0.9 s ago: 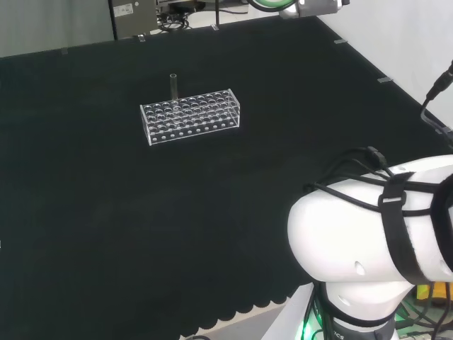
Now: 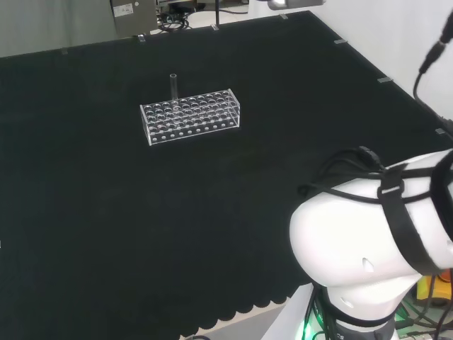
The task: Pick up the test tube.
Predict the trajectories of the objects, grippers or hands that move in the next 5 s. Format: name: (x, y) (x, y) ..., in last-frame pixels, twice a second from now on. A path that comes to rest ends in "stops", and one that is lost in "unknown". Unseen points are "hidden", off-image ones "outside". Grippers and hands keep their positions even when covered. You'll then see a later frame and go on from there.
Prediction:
robot's hand: outside outside outside (179, 1) (168, 18) (168, 42) (176, 57) (178, 68) (175, 77) (173, 84) (175, 90)

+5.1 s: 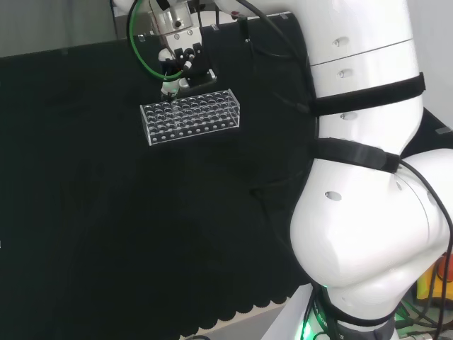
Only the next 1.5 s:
robot's hand: (175, 89) (171, 88) (167, 88) (169, 73)

